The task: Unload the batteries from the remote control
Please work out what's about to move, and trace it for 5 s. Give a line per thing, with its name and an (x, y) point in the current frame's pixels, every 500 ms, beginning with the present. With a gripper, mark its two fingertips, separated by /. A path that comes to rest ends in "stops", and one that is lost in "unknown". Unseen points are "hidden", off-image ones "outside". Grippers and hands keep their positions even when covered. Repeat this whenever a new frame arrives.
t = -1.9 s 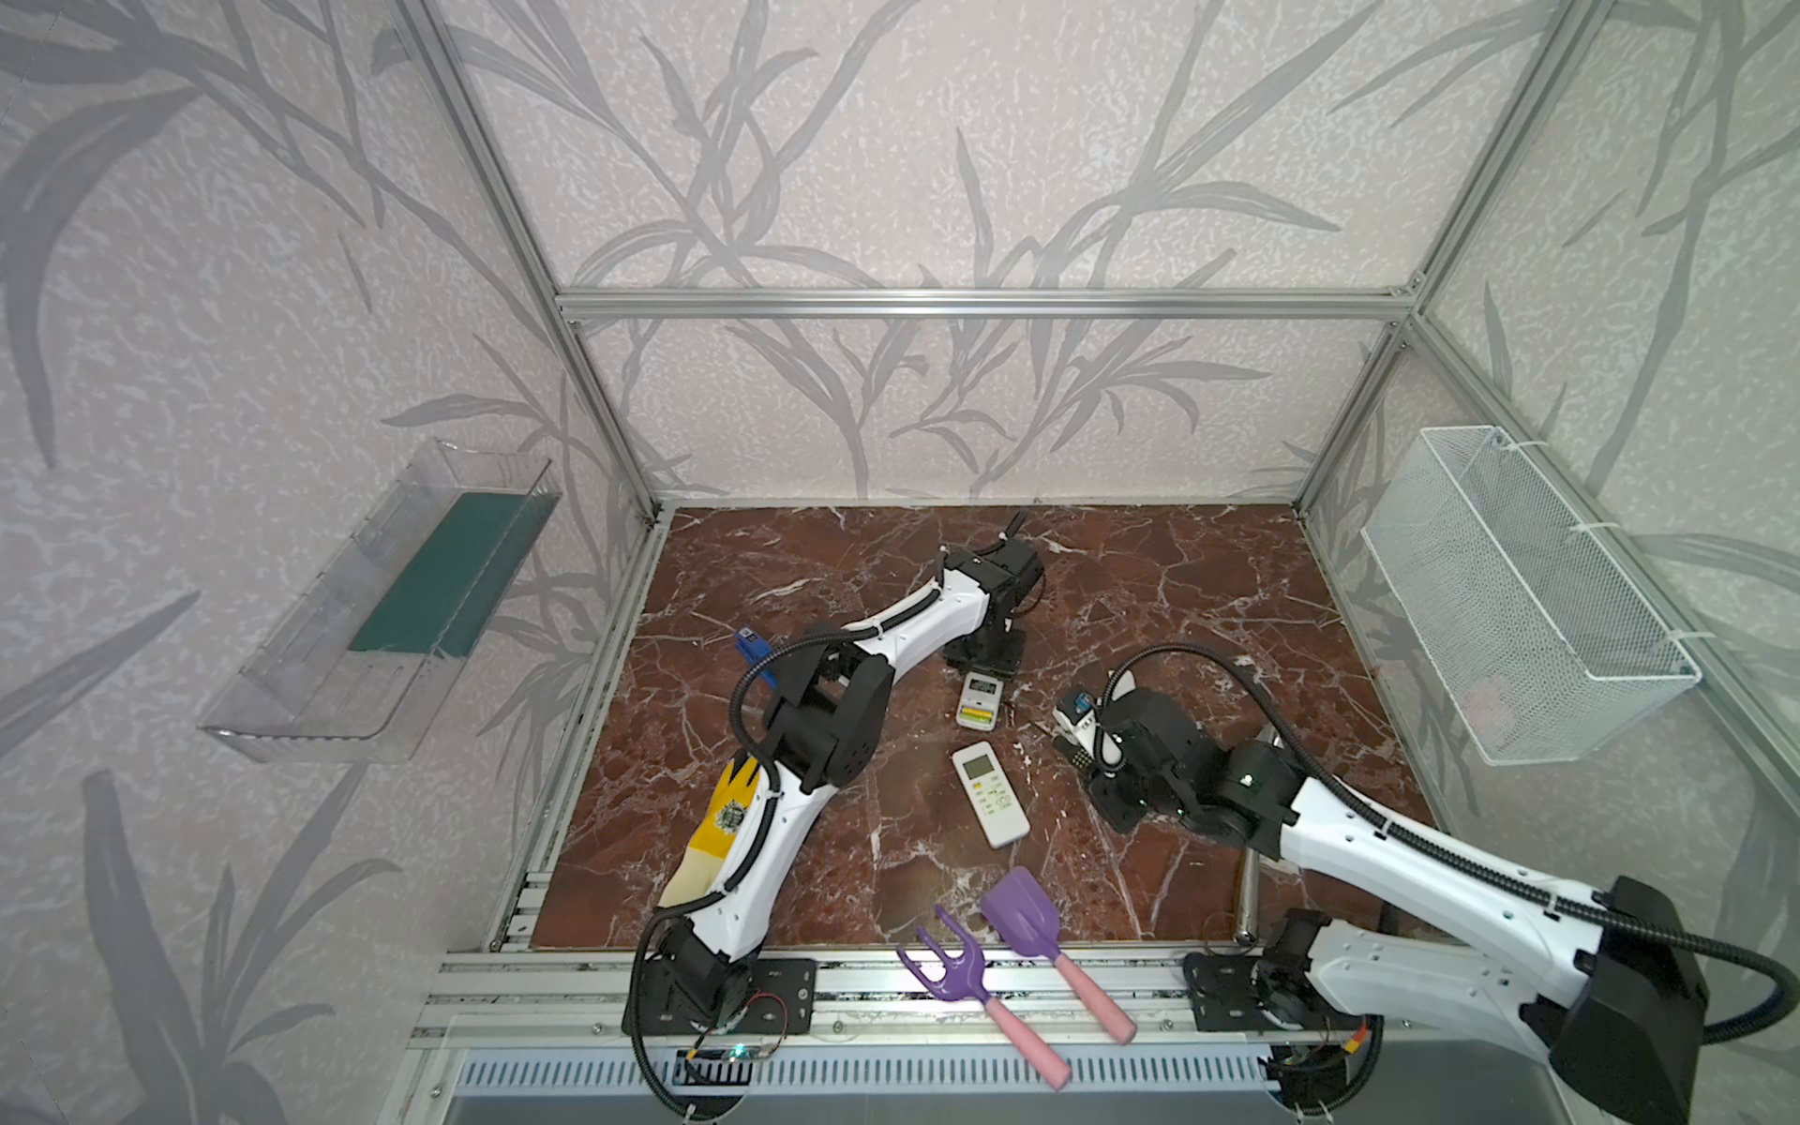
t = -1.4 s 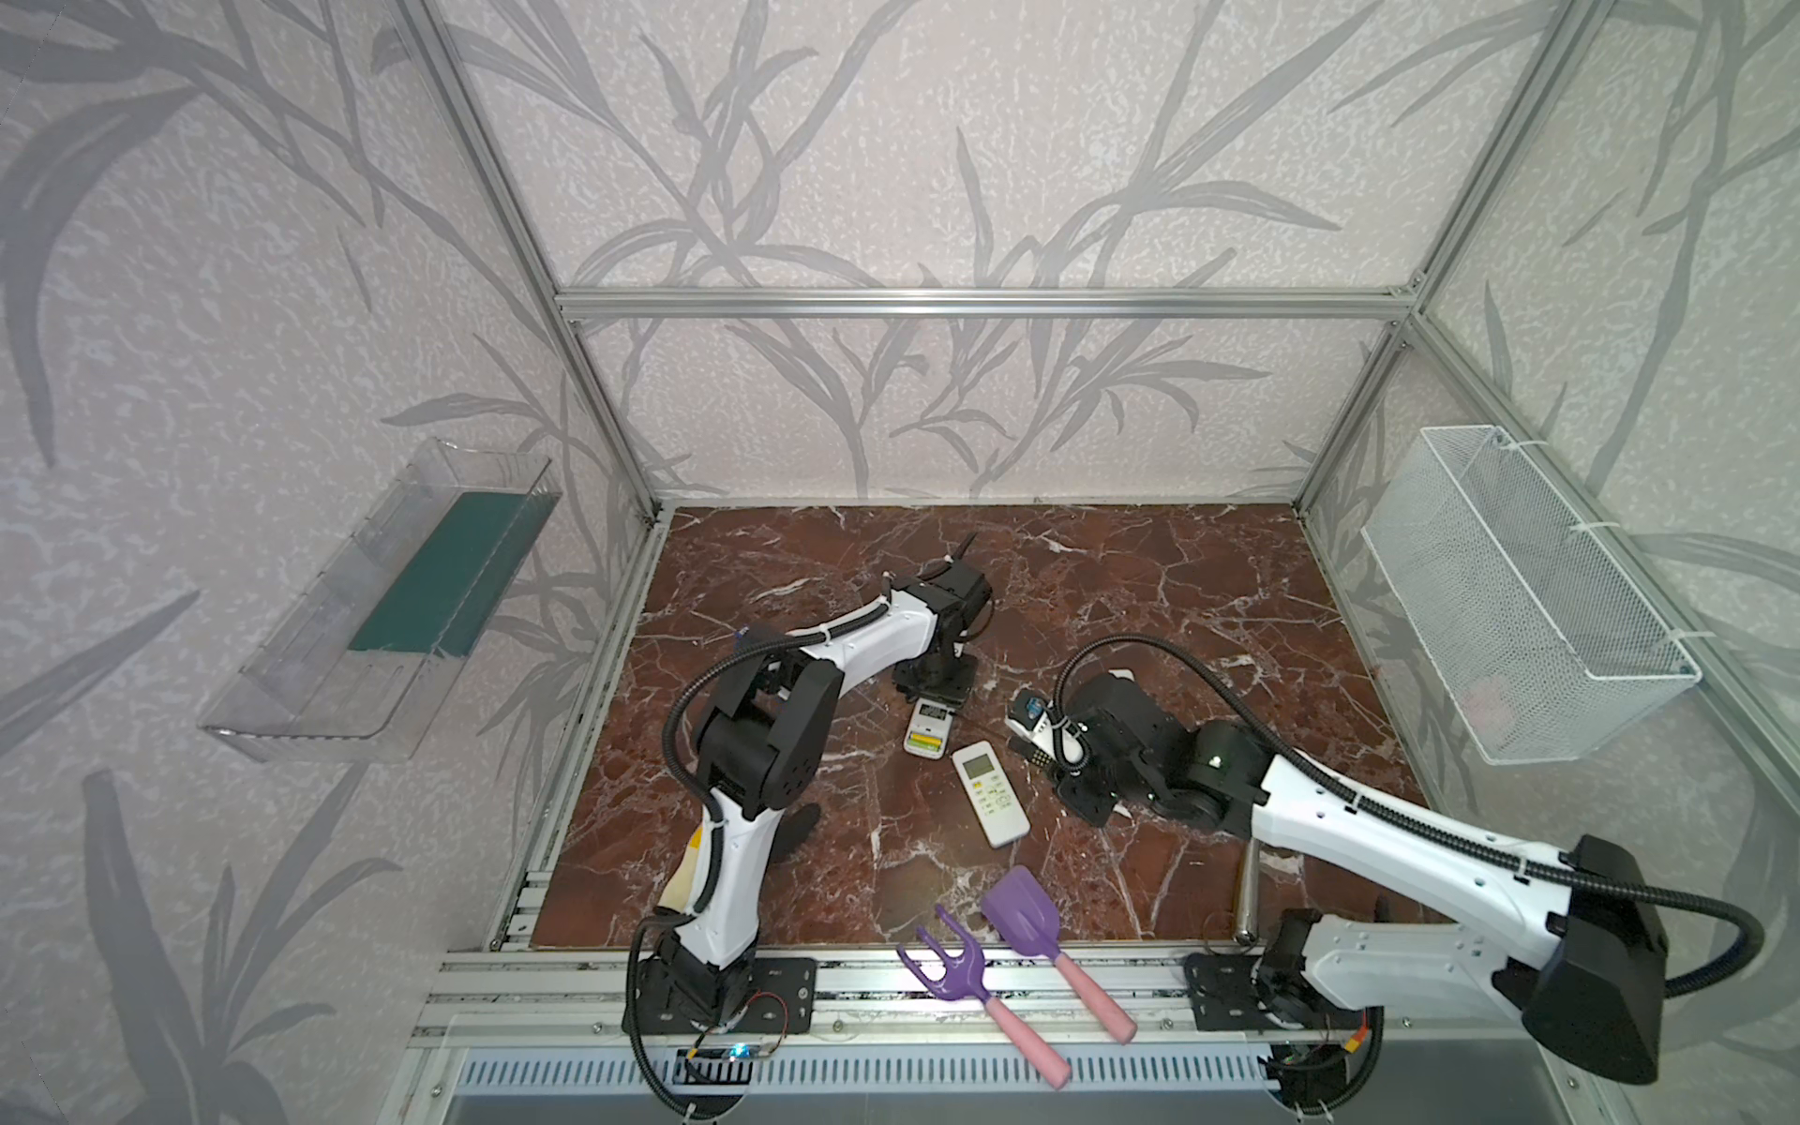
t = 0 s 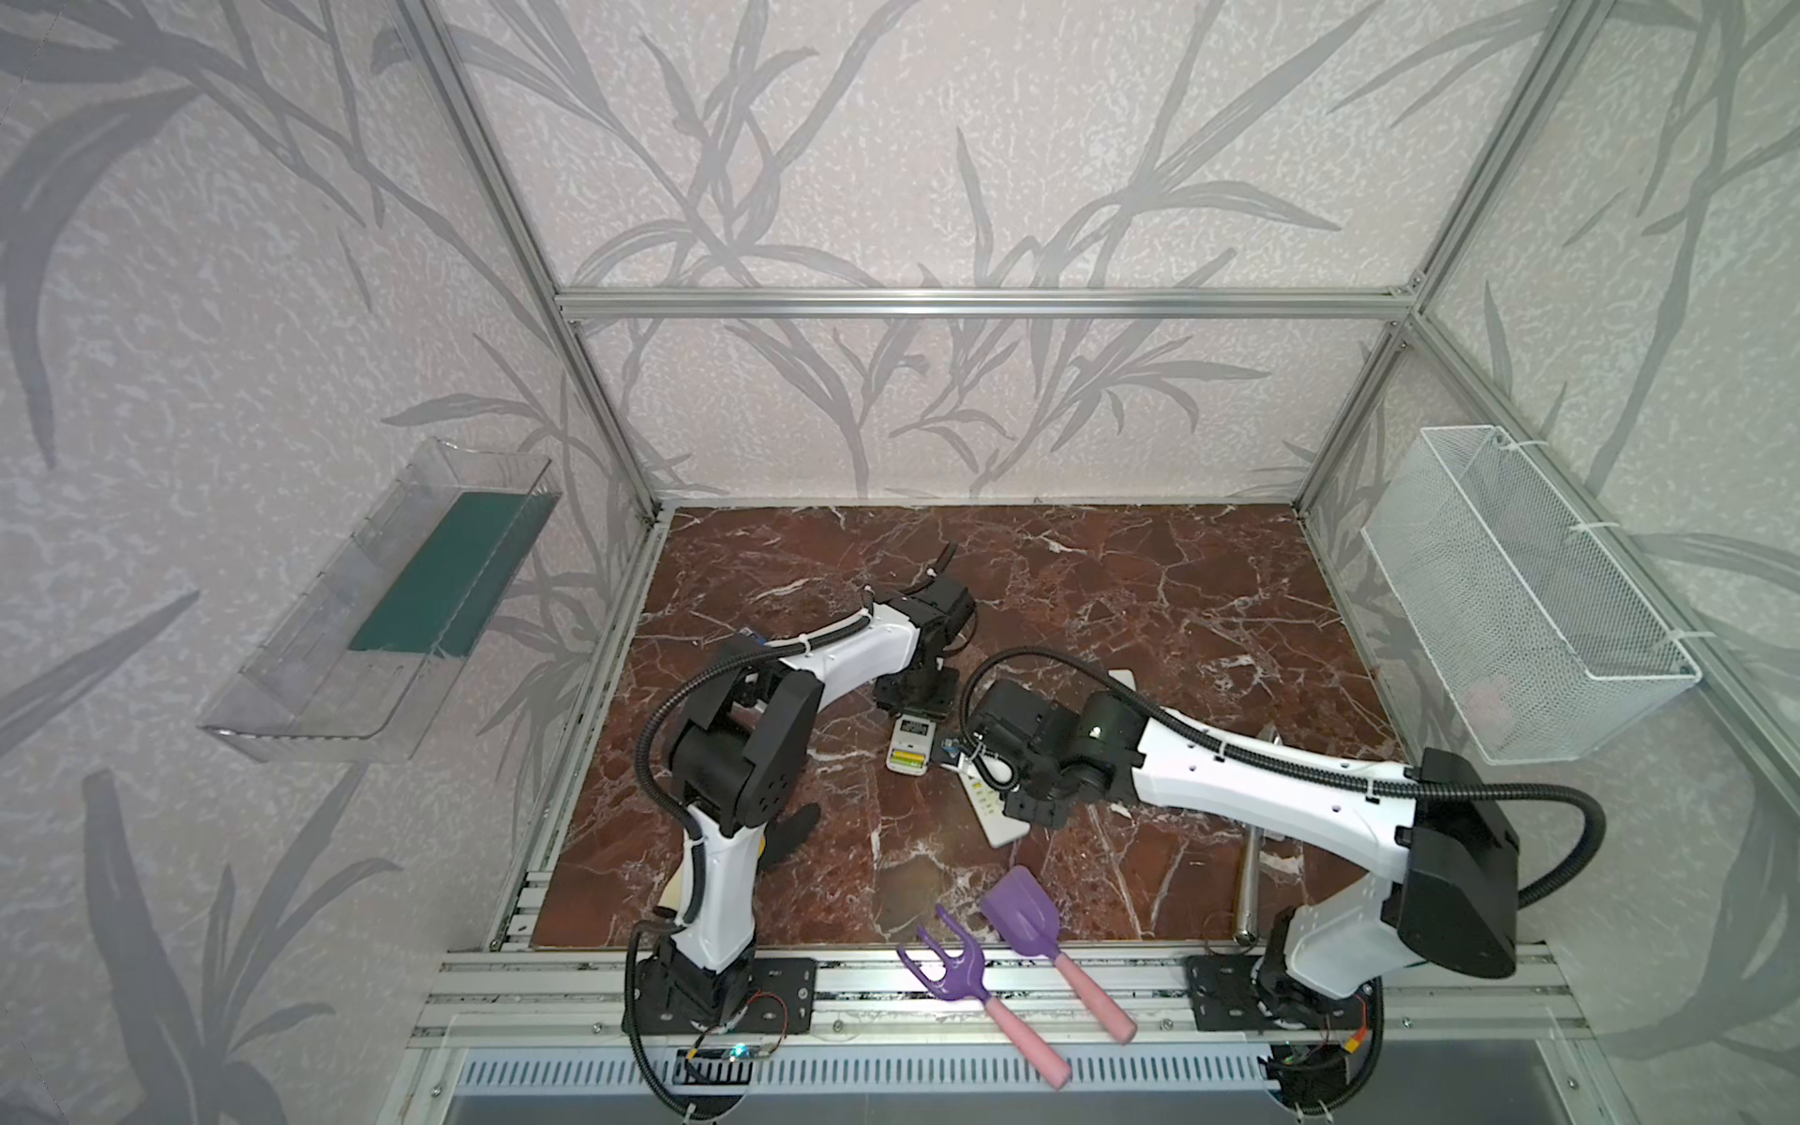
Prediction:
robot's right gripper: (1015, 790)/(1018, 770) (1008, 783)/(1011, 763) (1004, 785)/(1007, 765) (998, 785)/(1001, 765) stops

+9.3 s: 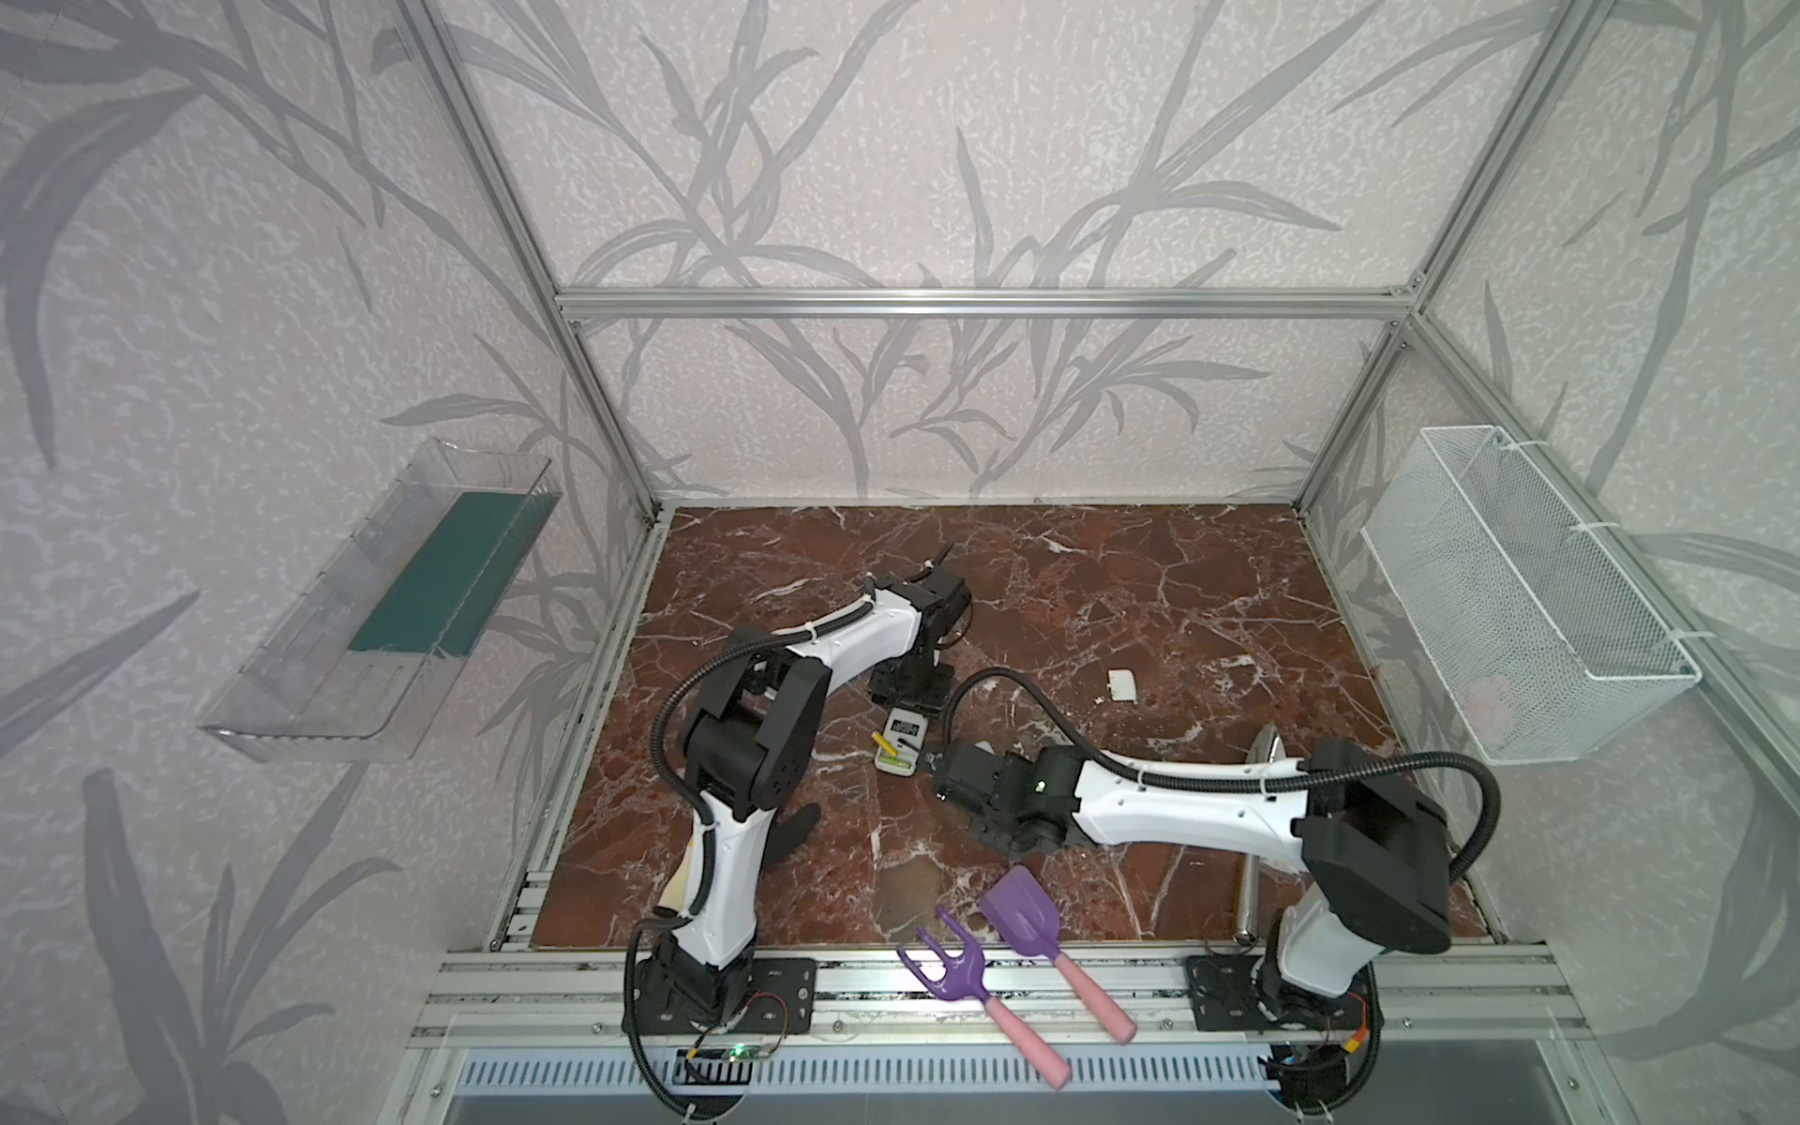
green and yellow battery: (894, 762) (894, 762) (894, 762) (893, 760) (891, 759) (890, 757) (890, 757) (897, 757) (898, 754) (905, 753) (934, 747)
robot's left gripper: (905, 712)/(935, 719) (905, 712)/(935, 719) (905, 712)/(935, 719) (905, 712)/(935, 719) (905, 711)/(935, 719) (905, 711)/(935, 719) (904, 710)/(934, 717) (901, 706)/(935, 711) (902, 687)/(945, 691) (891, 683)/(930, 686) (862, 690)/(900, 692)
robot's right gripper: (993, 805)/(1001, 789) (997, 814)/(1005, 797) (990, 819)/(998, 803) (980, 813)/(988, 797) (967, 824)/(975, 807) (966, 824)/(974, 808) (955, 830)/(963, 812) (962, 834)/(970, 817) (953, 839)/(962, 822) (970, 839)/(981, 824) (989, 821)/(1000, 807)

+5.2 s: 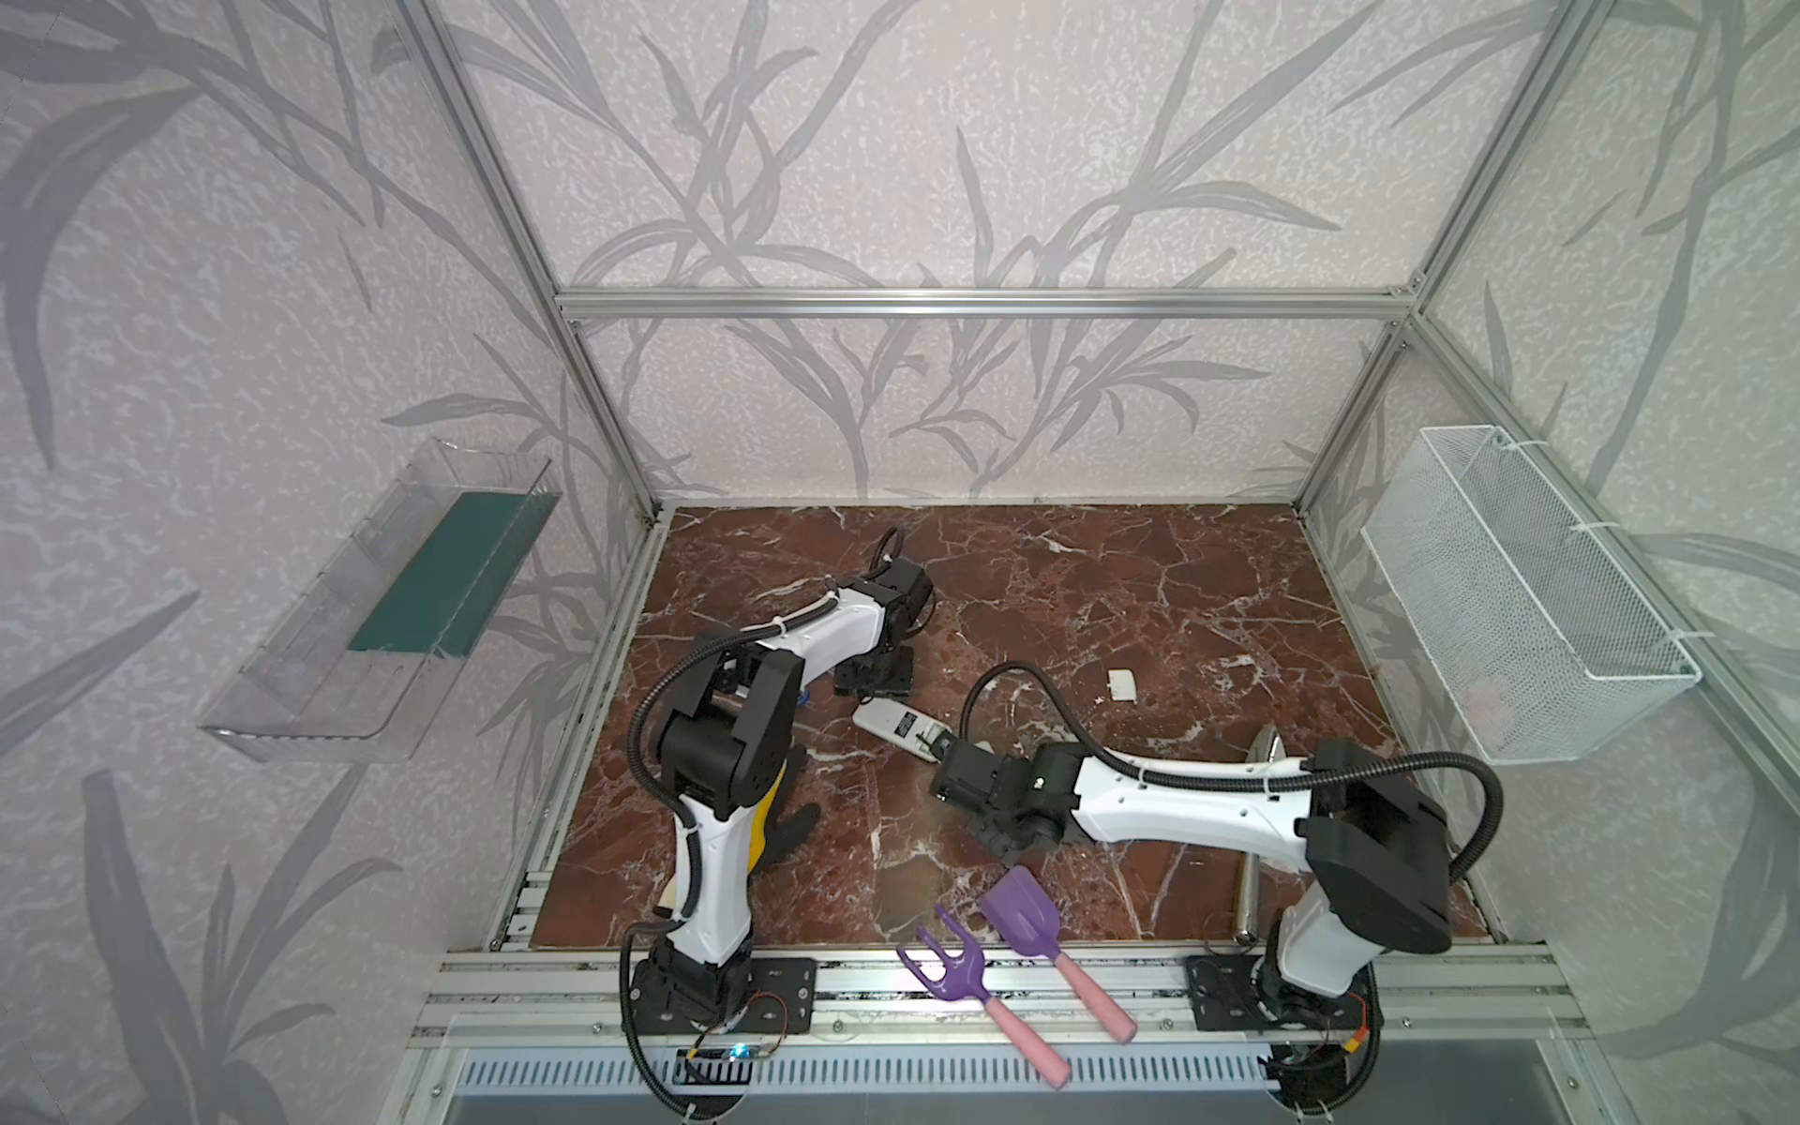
green and yellow battery: (937, 742) (934, 728) (922, 709) (914, 703) (914, 703) (914, 703) (914, 703) hidden hidden hidden hidden
robot's left gripper: (854, 694)/(891, 696) (844, 709)/(879, 710) (841, 727)/(874, 727) (834, 727)/(883, 726) (857, 740)/(910, 740) (875, 743)/(915, 747) (883, 745)/(916, 748) stops
robot's right gripper: (996, 816)/(1008, 801) (990, 832)/(1000, 816) (998, 818)/(1009, 803) (1002, 801)/(1013, 787) (1009, 784)/(1021, 772) (984, 775)/(996, 764) (980, 771)/(993, 761) (976, 766)/(990, 755) (976, 766)/(989, 755) (972, 777)/(985, 767) (967, 781)/(981, 772)

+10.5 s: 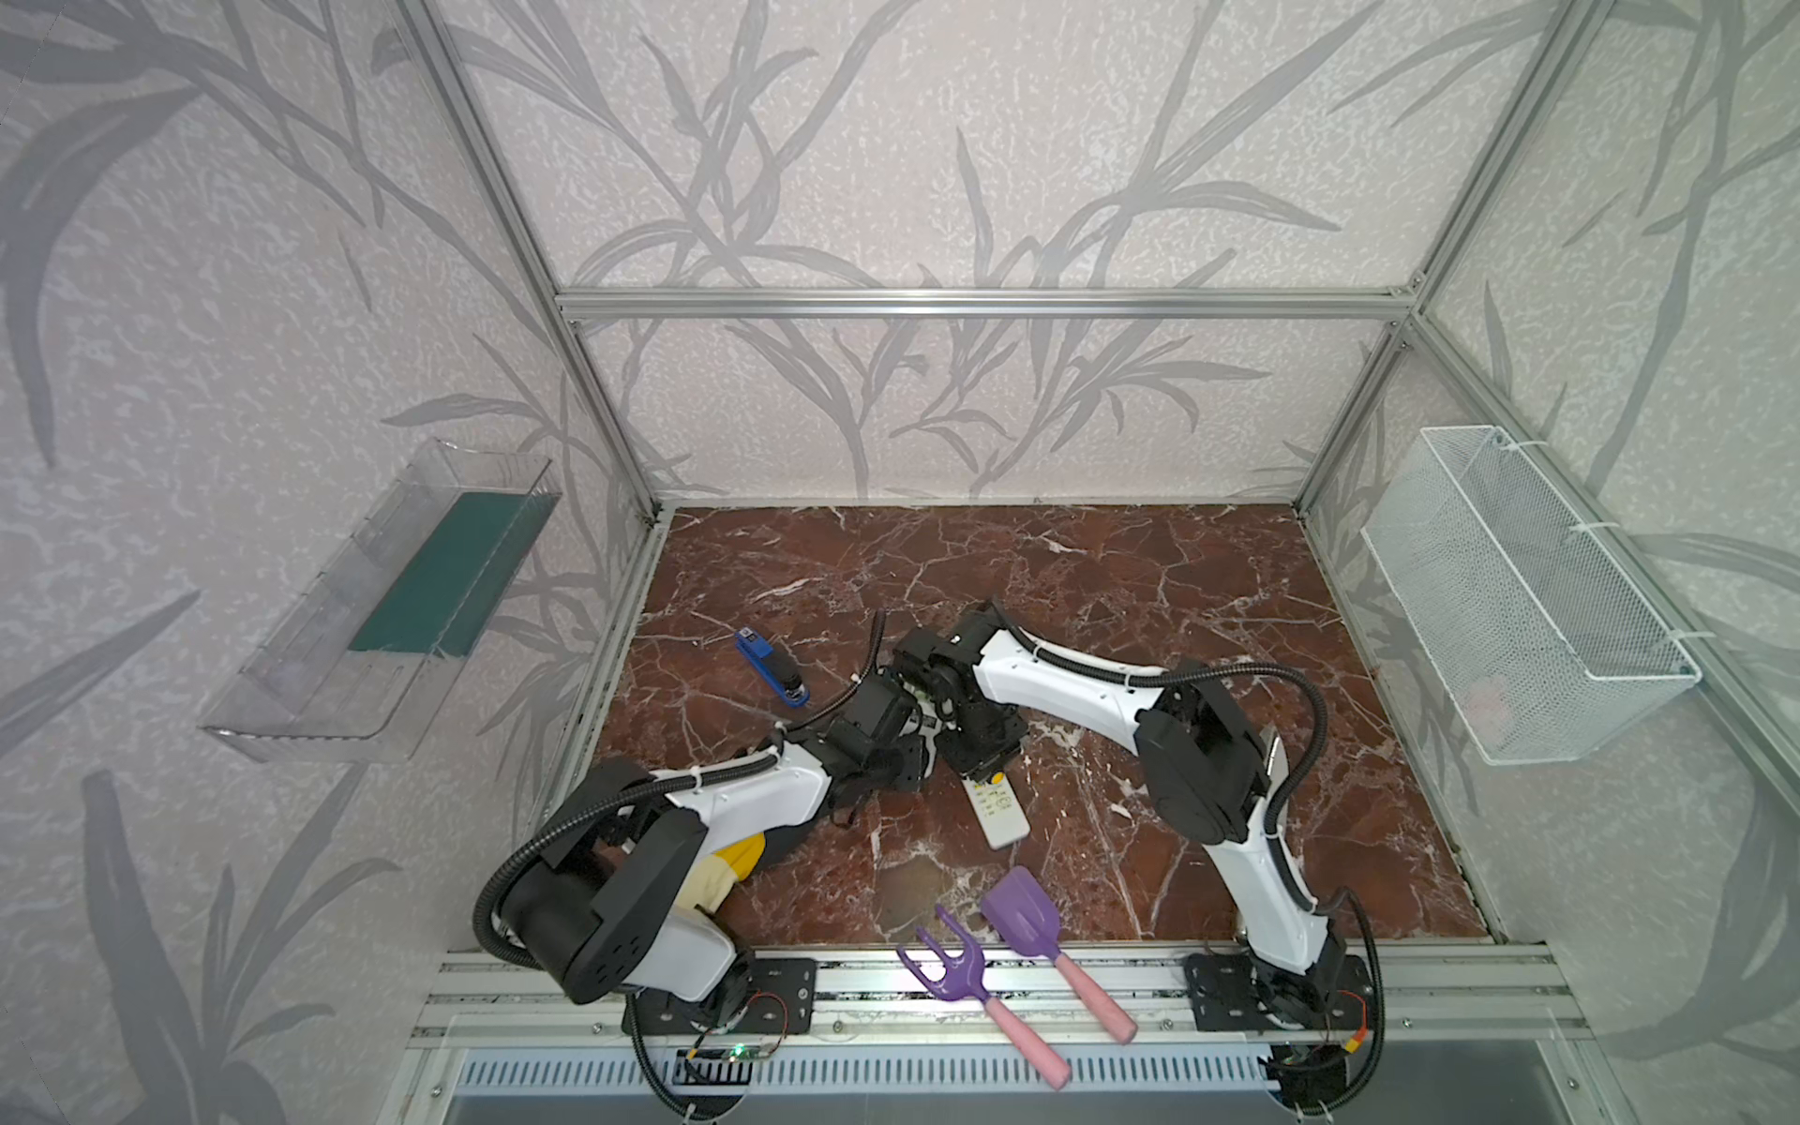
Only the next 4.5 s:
robot's left gripper: (902, 759)/(931, 762) (906, 758)/(928, 760) (909, 756)/(925, 757) (908, 757)/(925, 758) (907, 757)/(925, 758) (883, 765)/(928, 768) (856, 770)/(915, 773) (865, 744)/(925, 750) (896, 748)/(955, 754) (924, 773)/(983, 779)
robot's right gripper: (979, 784)/(993, 774) (982, 785)/(995, 775) (987, 780)/(1000, 771) (991, 773)/(1004, 764) (1005, 774)/(1018, 765) (1016, 778)/(1030, 770) (1021, 764)/(1035, 757) (1065, 752)/(1080, 747) (1080, 760)/(1095, 755) (1078, 757)/(1105, 748)

